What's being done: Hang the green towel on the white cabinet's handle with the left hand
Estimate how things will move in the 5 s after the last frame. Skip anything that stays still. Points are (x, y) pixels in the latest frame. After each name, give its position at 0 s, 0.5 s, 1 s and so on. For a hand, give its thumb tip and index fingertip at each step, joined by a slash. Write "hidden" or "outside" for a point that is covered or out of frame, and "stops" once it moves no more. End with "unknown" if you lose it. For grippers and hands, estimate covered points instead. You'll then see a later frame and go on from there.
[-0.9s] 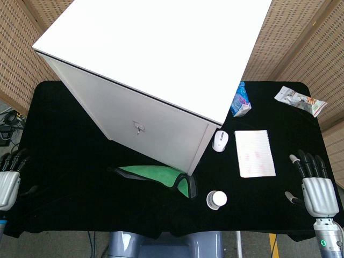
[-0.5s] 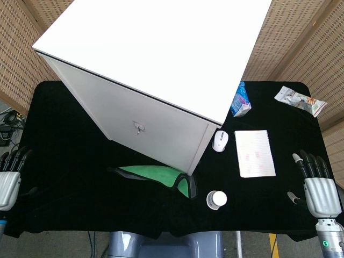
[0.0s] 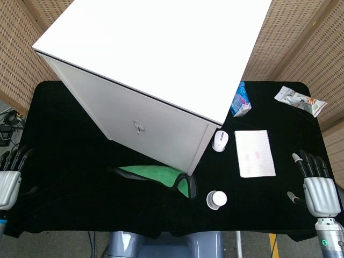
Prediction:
green towel: (160, 177) (160, 177) (160, 177) (160, 177) (160, 177) (160, 177) (160, 177) (152, 176) (135, 175) (137, 173) (152, 175)
left robot hand: (37, 188)/(32, 150) (55, 185)/(54, 154) (90, 185)/(95, 159) (119, 182)/(123, 161) (130, 181)/(133, 163) (133, 177)/(138, 161) (131, 173)/(135, 168) (129, 162)/(123, 161) (126, 165)/(116, 164) (139, 165)/(129, 164) (155, 168)/(146, 166)
right robot hand: (289, 193)/(293, 155) (289, 193)/(294, 155) (290, 193)/(297, 154) (293, 191)/(303, 152) (297, 190)/(309, 151) (298, 189)/(312, 150) (298, 189)/(312, 150) (299, 189)/(313, 150) stops

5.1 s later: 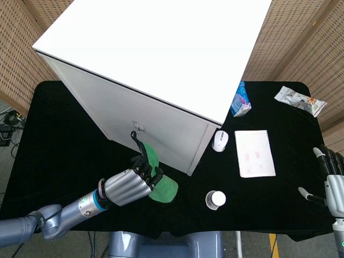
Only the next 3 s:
green towel: (155, 175) (156, 174) (155, 171) (155, 172) (153, 169) (152, 166) (152, 166)
left robot hand: (158, 169)/(149, 167) (160, 168)/(150, 166) (160, 166)/(151, 164) (159, 166)/(151, 163) (156, 167)/(152, 160) (142, 168)/(142, 156) (76, 180)/(74, 149)
right robot hand: (300, 188)/(315, 149) (300, 188)/(314, 149) (299, 189)/(313, 149) (298, 189)/(313, 149) (299, 189)/(313, 149) (298, 189)/(312, 150) (295, 190)/(306, 151)

